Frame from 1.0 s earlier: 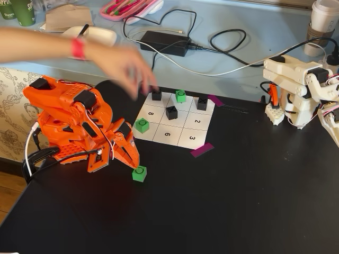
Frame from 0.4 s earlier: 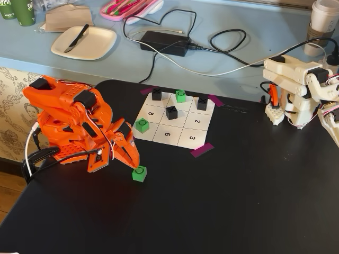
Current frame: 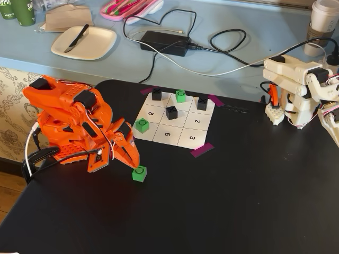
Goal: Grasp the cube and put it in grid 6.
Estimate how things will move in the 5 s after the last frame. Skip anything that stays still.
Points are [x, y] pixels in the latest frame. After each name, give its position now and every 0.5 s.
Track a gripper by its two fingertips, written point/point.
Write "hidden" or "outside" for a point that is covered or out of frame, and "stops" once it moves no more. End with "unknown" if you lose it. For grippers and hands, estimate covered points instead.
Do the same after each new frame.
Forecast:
orange gripper: [136, 169]/[138, 167] [138, 166]/[140, 165] [139, 164]/[141, 163] [138, 164]/[140, 162] [135, 159]/[138, 158] [130, 151]/[134, 150] [122, 153]/[127, 152] [124, 160]/[142, 159] [128, 163]/[149, 162] [128, 166]/[149, 165] [128, 169]/[149, 168]

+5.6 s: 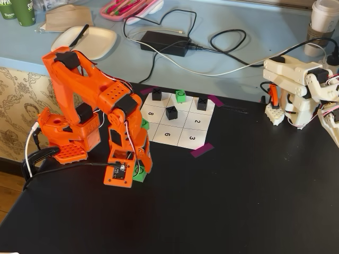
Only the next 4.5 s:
green cube with circle mark: [139, 174] [133, 173] [143, 156] [166, 122] [163, 124] [163, 127] [163, 131] stops
orange gripper: [128, 174]/[148, 173] [127, 175]/[140, 173] [138, 160]/[149, 155] [164, 128]/[168, 117] [161, 129]/[165, 120] [161, 132]/[165, 122] [161, 136]/[167, 125] [155, 140]/[164, 130] [146, 144]/[157, 137] [136, 149]/[151, 145]

